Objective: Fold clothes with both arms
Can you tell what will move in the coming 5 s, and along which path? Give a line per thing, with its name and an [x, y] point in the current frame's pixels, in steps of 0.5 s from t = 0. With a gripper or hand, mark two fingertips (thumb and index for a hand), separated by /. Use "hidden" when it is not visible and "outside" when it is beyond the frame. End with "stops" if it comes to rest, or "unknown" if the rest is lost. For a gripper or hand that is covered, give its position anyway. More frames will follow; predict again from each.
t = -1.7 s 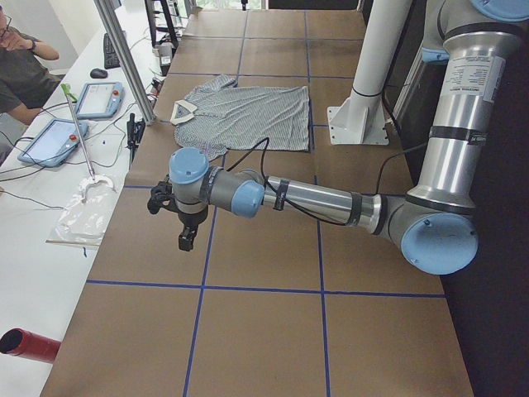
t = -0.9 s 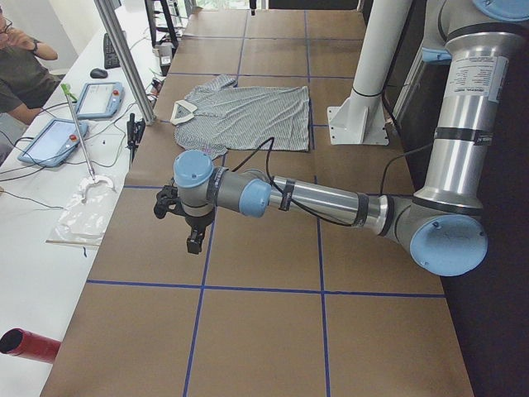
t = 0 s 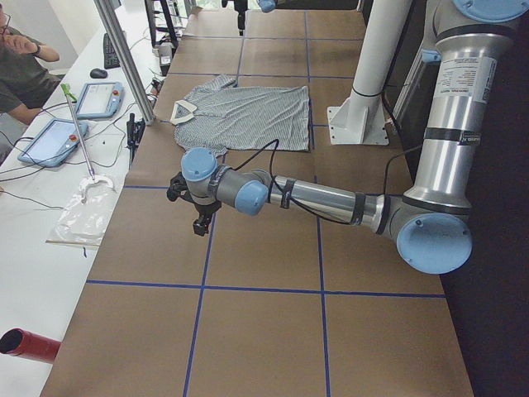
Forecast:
person's hand with wristwatch: [7, 37]/[3, 43] [7, 37]/[4, 43] [7, 37]/[4, 42] [8, 35]/[4, 41] [31, 49]/[28, 54] outside outside outside outside outside outside
robot's left gripper: [206, 232]/[218, 209] [204, 221]/[219, 200] [203, 216]/[219, 195] [202, 212]/[217, 190] [201, 211]/[216, 189] [202, 211]/[216, 189] [202, 211]/[217, 190] [203, 211]/[217, 189] [202, 211]/[216, 189] [191, 201]/[204, 180] [188, 183]/[196, 165]
robot's right gripper: [244, 37]/[245, 31] [221, 63]/[228, 57] [218, 75]/[226, 70] [220, 78]/[227, 72] [221, 79]/[228, 74] [222, 79]/[226, 76] [223, 77]/[223, 77] [218, 86]/[218, 86] [210, 102]/[210, 102] [206, 105]/[211, 101] [212, 94]/[221, 90]

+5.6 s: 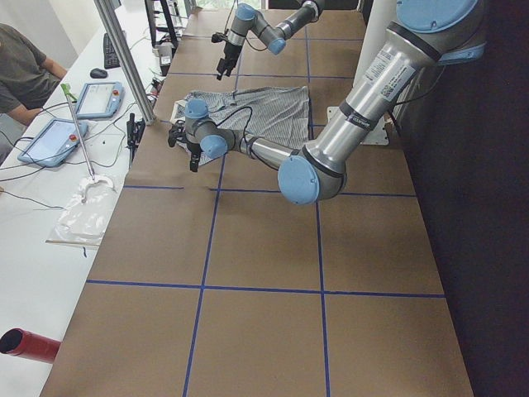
robot's left gripper: [196, 172]/[200, 158] [197, 170]/[200, 159] [196, 171]/[199, 162] [197, 164]/[197, 164] [202, 137]/[202, 137] [209, 122]/[209, 122] [204, 125]/[204, 124] [206, 120]/[206, 111] [208, 122]/[208, 112] [211, 126]/[211, 116] [211, 126]/[211, 116]
robot's right gripper: [219, 81]/[228, 78] [221, 82]/[229, 78] [221, 82]/[229, 79] [221, 82]/[229, 79] [221, 79]/[229, 76] [222, 76]/[230, 72] [222, 76]/[230, 72] [217, 80]/[225, 76] [203, 85]/[212, 80] [193, 91]/[203, 84] [194, 96]/[202, 89]

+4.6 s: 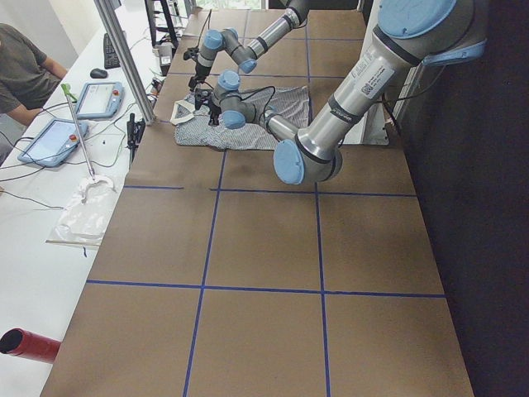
robot's right gripper: [193, 92]/[202, 85] [195, 96]/[202, 90] [198, 93]/[198, 93] [198, 90]/[198, 90] [199, 89]/[199, 89] [196, 85]/[200, 80] [211, 75]/[217, 70] [244, 76]/[253, 74] [275, 84]/[283, 81] [288, 89]/[297, 85] [295, 91]/[304, 86]

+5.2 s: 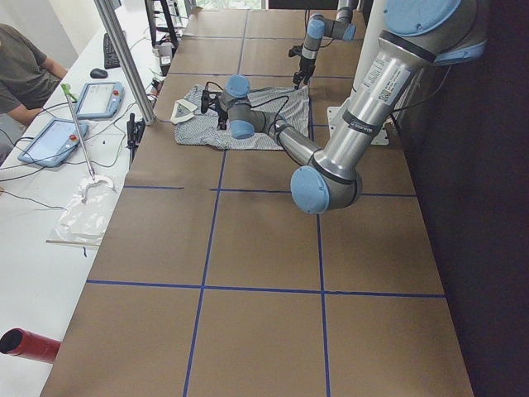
striped polo shirt: [244, 118] [244, 118] [244, 118] [245, 117] [248, 115] [248, 114] [249, 114] [249, 113] [249, 113] [242, 113] [231, 115]
robot's left gripper: [220, 128]/[221, 117] [219, 129]/[220, 118] [219, 130]/[220, 118] [229, 129]/[229, 117] [277, 142]/[276, 131] [305, 147]/[302, 137] [311, 146]/[308, 138] [315, 148]/[313, 141] [313, 139]/[313, 139] [311, 119]/[311, 119] [265, 114]/[265, 114]
robot's right gripper: [297, 91]/[305, 86] [302, 92]/[308, 88] [307, 91]/[308, 91] [309, 85]/[310, 85] [313, 80]/[313, 80] [314, 80]/[314, 80] [314, 80]/[314, 80] [314, 80]/[314, 80] [314, 80]/[314, 80] [306, 73]/[306, 73] [268, 74]/[269, 74]

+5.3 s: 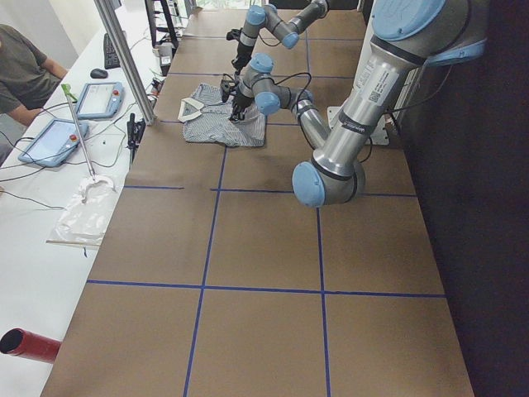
striped polo shirt: [224, 116] [222, 116] [221, 116] [219, 116] [219, 116] [219, 116] [219, 116] [220, 116] [226, 113] [247, 109] [278, 104]
robot's left gripper: [234, 120]/[234, 120] [212, 124]/[212, 124] [206, 131]/[206, 130] [197, 133]/[197, 126] [195, 134]/[194, 125] [196, 135]/[195, 127] [196, 135]/[195, 127] [196, 135]/[196, 127] [197, 136]/[196, 128] [200, 132]/[200, 124] [224, 130]/[223, 121]
robot's right gripper: [239, 76]/[239, 76] [211, 80]/[211, 80] [204, 83]/[204, 83] [200, 84]/[207, 81] [208, 78]/[217, 74] [239, 82]/[248, 80] [249, 92]/[257, 89] [250, 91]/[254, 89] [258, 86]/[258, 86] [296, 84]/[296, 83] [325, 87]/[326, 87]

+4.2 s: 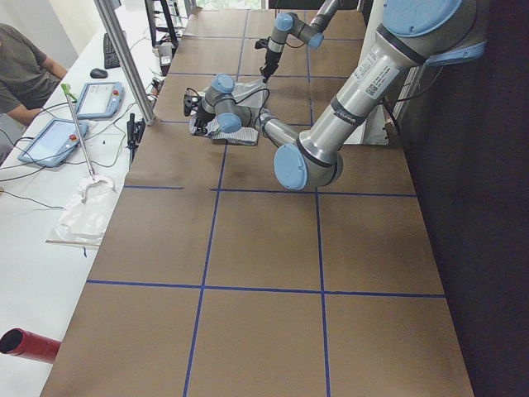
striped polo shirt: [228, 112] [259, 107] [281, 104] [282, 104] [283, 105] [281, 106] [278, 108] [275, 110] [267, 114] [254, 119] [243, 123]
robot's left gripper: [197, 135]/[197, 127] [206, 130]/[205, 122] [237, 128]/[236, 119] [270, 132]/[268, 123] [276, 141]/[273, 132] [280, 143]/[277, 135] [279, 140]/[279, 138] [262, 139]/[262, 139] [219, 139]/[219, 139] [198, 135]/[198, 134] [187, 129]/[187, 127]
robot's right gripper: [271, 84]/[272, 83] [310, 85]/[310, 85] [324, 86]/[327, 84] [303, 74]/[313, 69] [295, 72]/[306, 67] [293, 72]/[305, 68] [293, 73]/[304, 68] [290, 72]/[302, 68] [265, 70]/[277, 67] [239, 69]/[251, 67] [223, 76]/[235, 72]

